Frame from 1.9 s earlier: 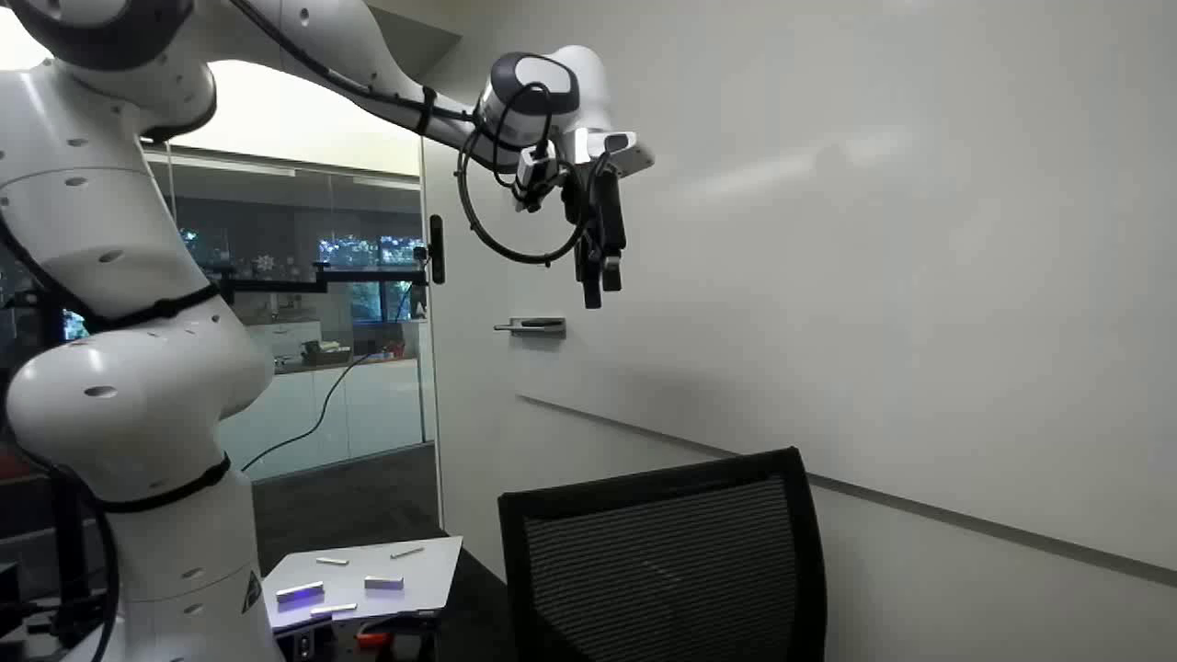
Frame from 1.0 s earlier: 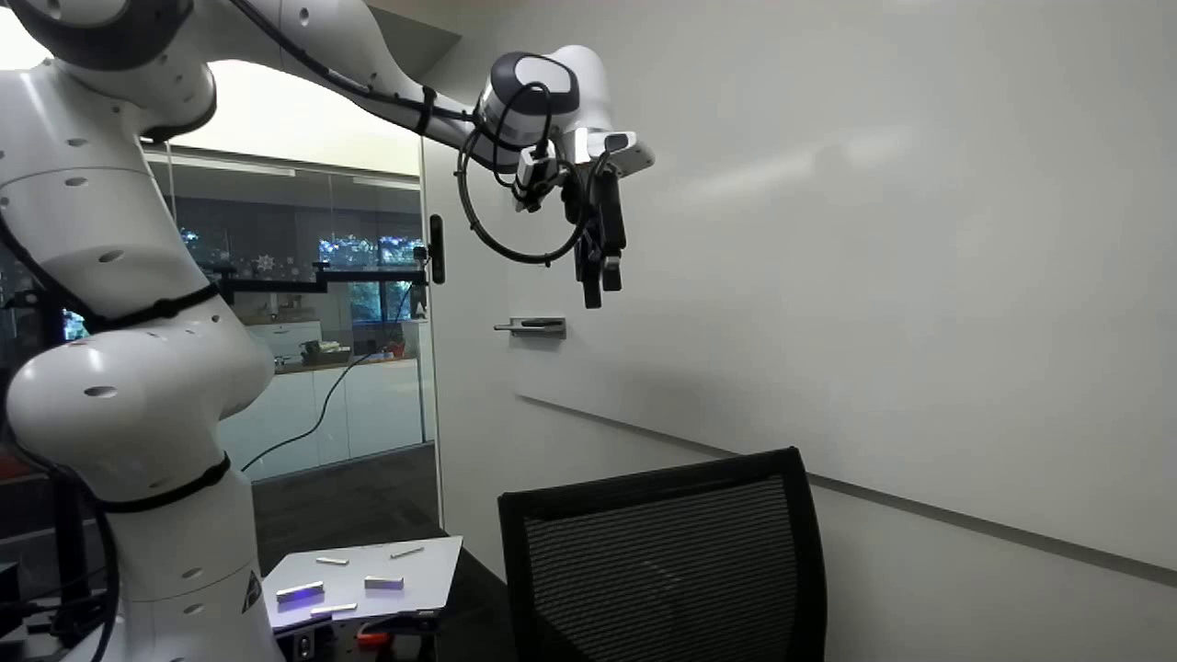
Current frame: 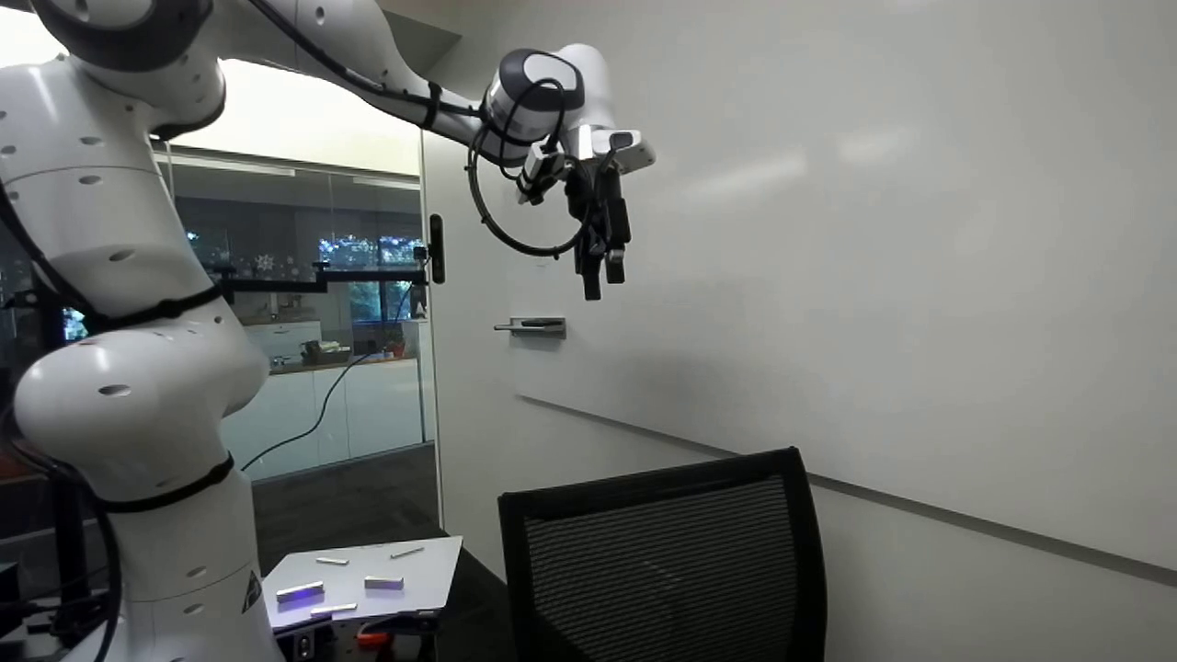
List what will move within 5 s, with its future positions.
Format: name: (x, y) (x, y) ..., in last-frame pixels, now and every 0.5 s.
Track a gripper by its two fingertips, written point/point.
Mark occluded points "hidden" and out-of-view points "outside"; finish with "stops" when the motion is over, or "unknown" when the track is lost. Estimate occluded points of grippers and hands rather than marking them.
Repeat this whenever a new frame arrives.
gripper: (617, 285)/(595, 300) (628, 290)/(599, 303) (613, 313)/(583, 322) (610, 343)/(588, 352) (613, 384)/(593, 390) (612, 415)/(591, 416) (597, 440)/(575, 439) (597, 458)/(573, 458) (592, 485)/(569, 484) (596, 501)/(574, 499) (601, 512)/(587, 509)

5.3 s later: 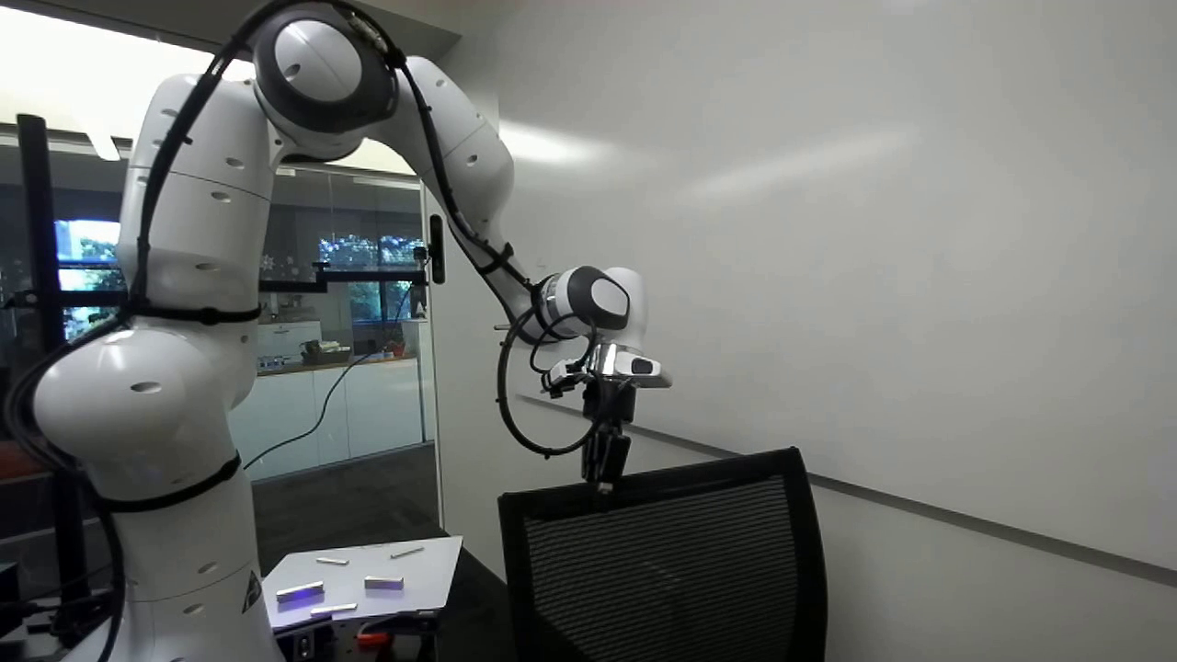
black mesh office chair: (664, 570) (664, 570) (675, 575) (732, 598) (755, 610) stops
gripper: (601, 512)/(593, 510) (596, 513)/(594, 513) (599, 519)/(598, 519) (633, 570)/(633, 568) (645, 607)/(645, 605) (645, 607)/(645, 603) (649, 549)/(638, 539) (689, 401)/(666, 409) (710, 306)/(710, 330) (708, 271)/(740, 305) (702, 256)/(773, 296)

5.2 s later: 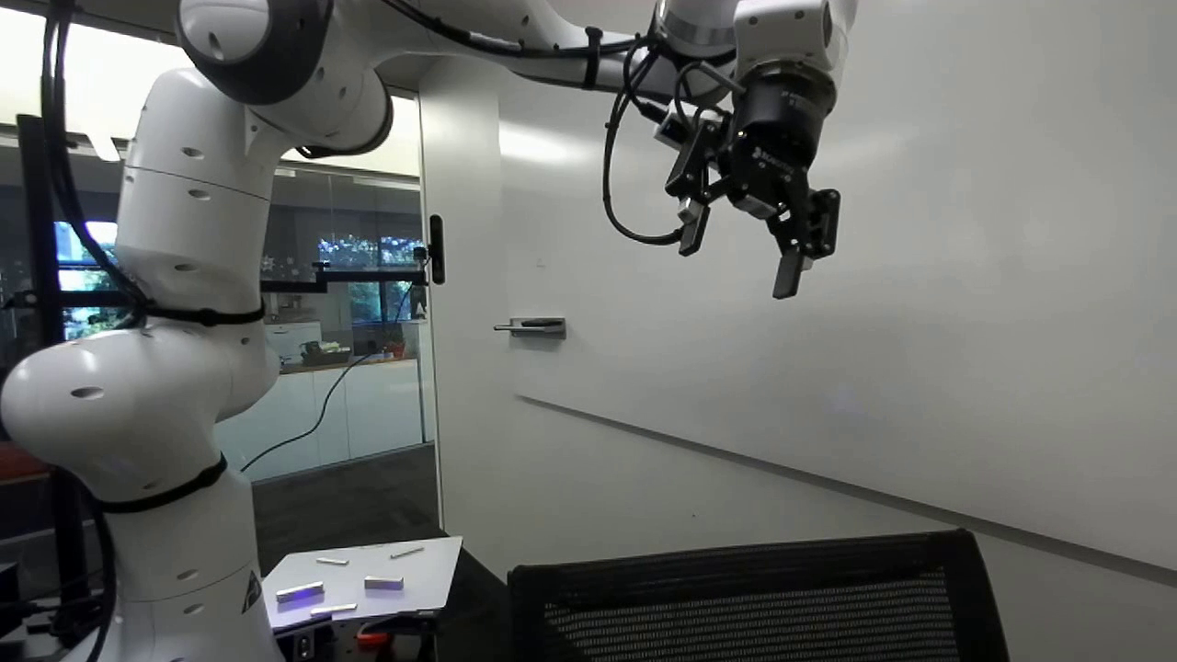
gripper: (695, 258)/(782, 297) (655, 302)/(771, 347) (656, 354)/(792, 396) (695, 411)/(849, 434) (691, 414)/(841, 434) (731, 476)/(903, 501) (766, 629)/outside outside outside outside outside

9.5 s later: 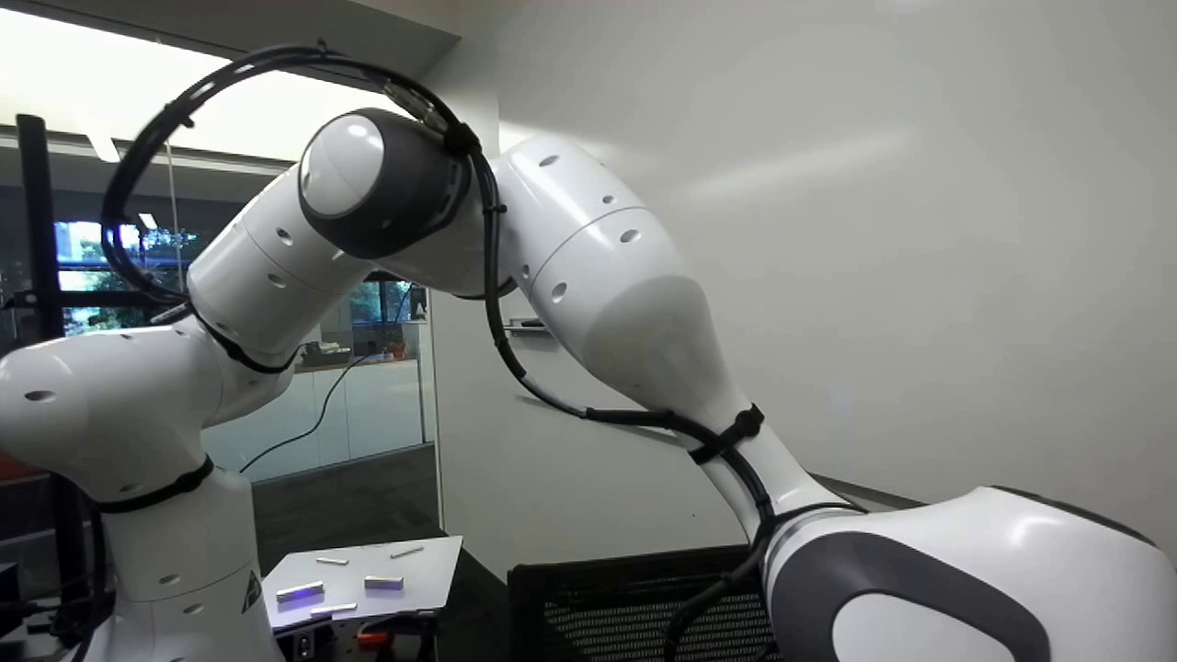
blue whiteboard eraser: hidden hidden hidden hidden (1092, 576) (967, 473) (851, 377) (814, 328) (791, 302) (780, 279) (765, 256)
gripper: outside outside outside outside (1063, 596)/(1141, 573) (931, 458)/(972, 436) (850, 387)/(873, 368) (815, 336)/(829, 315) (793, 316)/(808, 293) (782, 295)/(797, 270) (767, 267)/(777, 242)

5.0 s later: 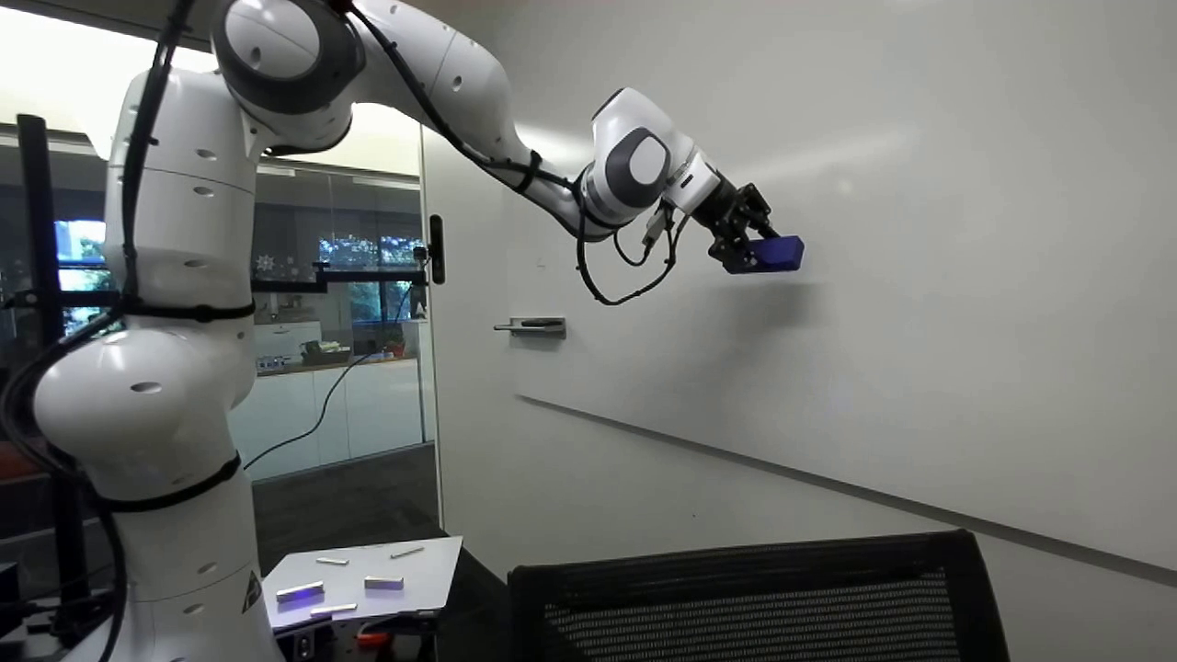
blue whiteboard eraser: (765, 256) (764, 242) (750, 224) (732, 226) (713, 228) (691, 230) (662, 217) (691, 176) (735, 149) (750, 146) (728, 156)
gripper: (767, 267)/(777, 242) (768, 253)/(776, 228) (751, 236)/(760, 211) (755, 237)/(764, 212) (745, 237)/(750, 212) (695, 240)/(694, 218) (659, 226)/(654, 206) (698, 184)/(693, 161) (742, 159)/(737, 135) (759, 157)/(754, 132) (736, 166)/(728, 144)

